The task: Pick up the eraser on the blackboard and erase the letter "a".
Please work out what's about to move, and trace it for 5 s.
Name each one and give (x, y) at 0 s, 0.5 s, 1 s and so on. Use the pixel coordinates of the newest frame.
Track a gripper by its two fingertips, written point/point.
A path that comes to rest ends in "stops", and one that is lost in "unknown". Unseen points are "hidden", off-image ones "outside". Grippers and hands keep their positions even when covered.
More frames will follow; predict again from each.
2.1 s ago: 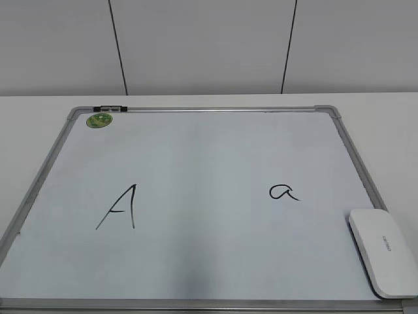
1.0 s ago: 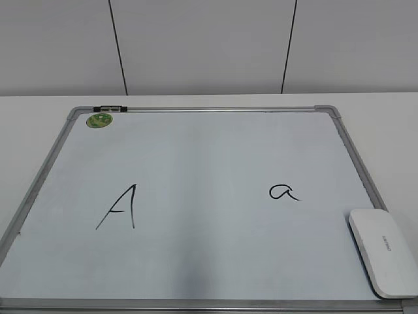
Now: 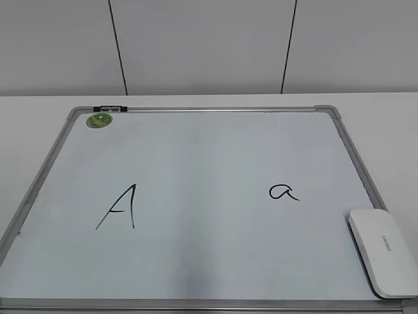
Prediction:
left gripper: outside outside (1, 172)/(0, 177) (22, 186)/(0, 189) (32, 183)/(0, 184) (37, 188)/(2, 193) (23, 186)/(0, 191) (31, 183)/(12, 189) (32, 189)/(16, 194) (35, 196)/(21, 201) (33, 196)/(22, 199)

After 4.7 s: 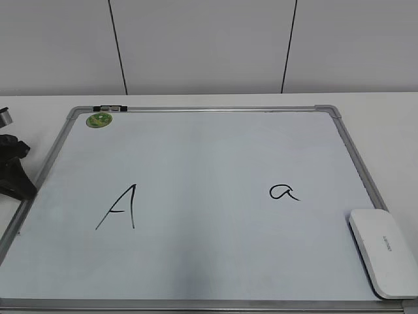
white rectangular eraser: (385, 253) (385, 253) (385, 253) (385, 253) (385, 253) (385, 253) (385, 253) (389, 251) (386, 226) (349, 193) (321, 190)
right gripper: outside outside outside outside (385, 244)/(417, 242) (368, 255)/(417, 253) (366, 257)/(417, 255) (366, 257)/(417, 253) (365, 233)/(417, 227) (329, 199)/(377, 190) (304, 195)/(345, 183)

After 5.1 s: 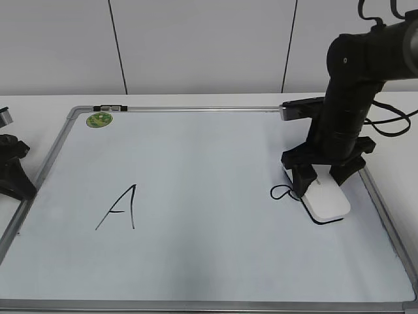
white rectangular eraser: (316, 191) (305, 193) (260, 205) (261, 202) (300, 178) (339, 153) (371, 153) (368, 165) (357, 169) (353, 169) (350, 170)
right gripper: (299, 196)/(339, 184) (289, 199)/(327, 186) (245, 213)/(281, 192) (245, 210)/(282, 190) (282, 184)/(322, 168) (319, 159)/(362, 146) (349, 157)/(394, 152) (347, 167)/(391, 166) (337, 171)/(380, 171) (334, 163)/(376, 163) (334, 152)/(374, 153)

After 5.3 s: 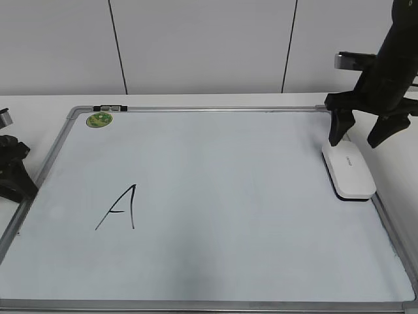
left gripper: (35, 196)/(20, 201) (31, 144)/(8, 154) outside outside outside outside outside outside outside outside outside
right gripper: (333, 145)/(372, 147) (339, 126)/(379, 127) (376, 55)/(405, 56) outside outside outside outside outside outside outside outside

